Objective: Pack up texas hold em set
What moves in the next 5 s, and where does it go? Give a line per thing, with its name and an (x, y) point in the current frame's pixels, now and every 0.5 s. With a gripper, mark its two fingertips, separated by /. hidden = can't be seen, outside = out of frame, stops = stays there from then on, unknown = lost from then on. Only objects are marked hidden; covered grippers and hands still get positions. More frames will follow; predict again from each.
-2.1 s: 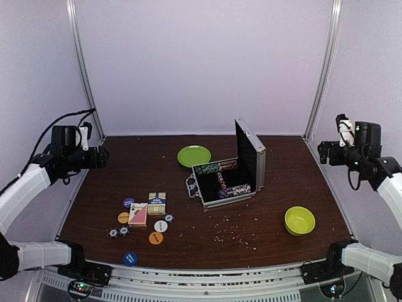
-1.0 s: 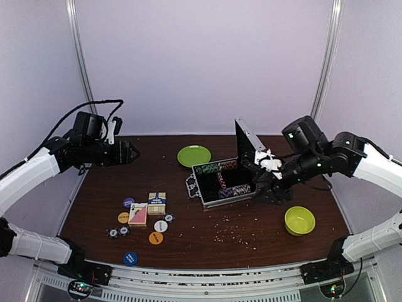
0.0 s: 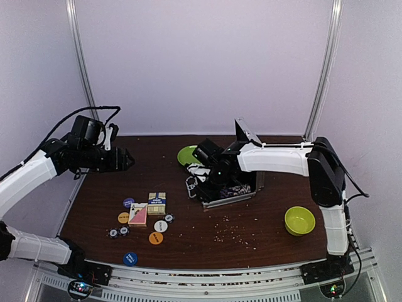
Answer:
aluminum poker case: (231, 172) (231, 172) (231, 174) (231, 176) (241, 182) (246, 184) (247, 184) stops
robot's left gripper: (119, 164)/(135, 162) (120, 166)/(135, 164) (122, 167)/(137, 166) (125, 167)/(140, 166) (141, 163)/(156, 165) (158, 174)/(174, 178) (180, 192)/(194, 198) (195, 202)/(206, 209) (197, 202)/(209, 209) (195, 195)/(208, 202) (190, 193)/(204, 200)
robot's right gripper: (200, 199)/(209, 190) (201, 205)/(210, 195) (203, 211)/(209, 203) (221, 230)/(222, 220) (247, 239)/(244, 229) (270, 234)/(266, 223) (268, 182)/(269, 175) (269, 150)/(274, 145) (268, 148)/(274, 143) (277, 168)/(283, 162) (284, 190)/(288, 183)

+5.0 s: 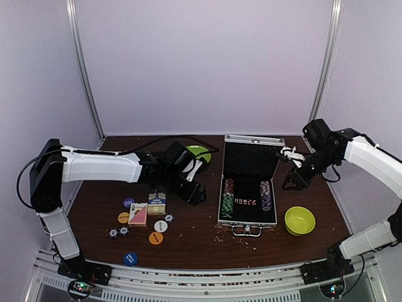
aluminum poker case: (249, 184) (249, 184) (242, 181) (242, 181) (236, 182) stops
blue and yellow card box: (157, 203) (157, 203) (157, 203) (157, 203) (157, 203) (157, 203) (157, 203) (157, 203) (158, 204) (177, 204) (177, 204)
robot's left gripper: (191, 192)/(206, 199) (195, 184)/(209, 190) (201, 171)/(216, 177) (192, 169)/(207, 174) (187, 168)/(202, 172) (178, 169)/(194, 175) (149, 186)/(169, 192) (148, 193)/(167, 197) (151, 198)/(169, 202) (172, 192)/(190, 200) (170, 195)/(186, 209)
robot's right gripper: (283, 187)/(288, 180) (287, 193)/(288, 189) (282, 195)/(282, 192) (272, 197)/(272, 193) (264, 205)/(264, 201) (266, 206)/(266, 199) (272, 202)/(274, 191) (283, 197)/(295, 181) (282, 193)/(293, 178) stops

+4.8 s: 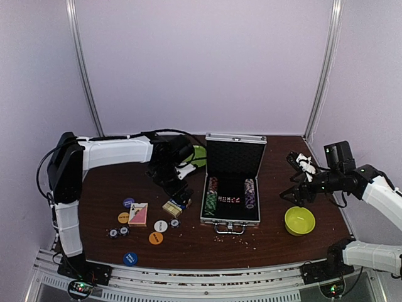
blue and yellow card box: (177, 204) (177, 204) (177, 204) (177, 198) (213, 192) (228, 192) (230, 192) stops
robot's left gripper: (170, 190)/(186, 205) (169, 196)/(183, 208) (172, 200)/(184, 209) (175, 191)/(183, 204) (216, 182)/(217, 199) (229, 179)/(227, 196) (233, 178)/(231, 194) (233, 177)/(230, 195) (233, 174)/(231, 192) (236, 170)/(236, 170) (230, 178)/(230, 178)

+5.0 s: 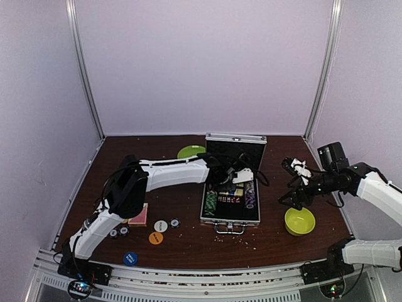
red card deck: (138, 214) (138, 214) (138, 214) (138, 214) (138, 214) (138, 214) (138, 214) (138, 214) (138, 214) (141, 212) (183, 198)
robot's left gripper: (230, 178)/(230, 178) (231, 180)/(231, 180) (231, 186)/(231, 186) (231, 171)/(232, 174) (194, 189)/(198, 198) (140, 195)/(158, 207) (123, 208)/(147, 213) (126, 211)/(148, 212) (129, 214)/(149, 214) (132, 214)/(148, 214) (166, 184)/(179, 195)

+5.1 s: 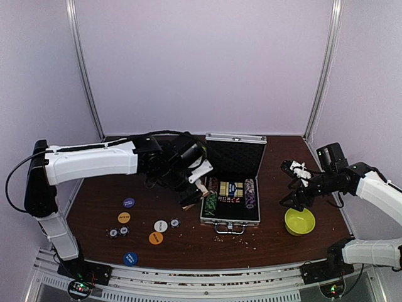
red card deck: (195, 195) (224, 206) (230, 208) stops
robot's left gripper: (188, 185)/(197, 200) (223, 195)/(222, 213) (232, 196)/(229, 213) (234, 199)/(231, 216) (234, 192)/(231, 217) (239, 185)/(240, 193) (233, 193)/(233, 193) (233, 202)/(233, 202) (233, 198)/(233, 198) (214, 173)/(219, 188) (156, 164)/(177, 184)

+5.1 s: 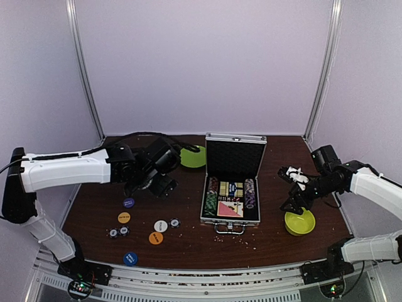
robot's left gripper: (147, 166)/(169, 184) (132, 194)/(151, 203) (154, 227)/(169, 240) (150, 230)/(167, 241) (149, 237)/(163, 245) (151, 236)/(164, 244) (153, 237)/(164, 243) (181, 213)/(192, 219) (221, 196)/(231, 202) (219, 186)/(229, 190) (220, 187)/(232, 192)

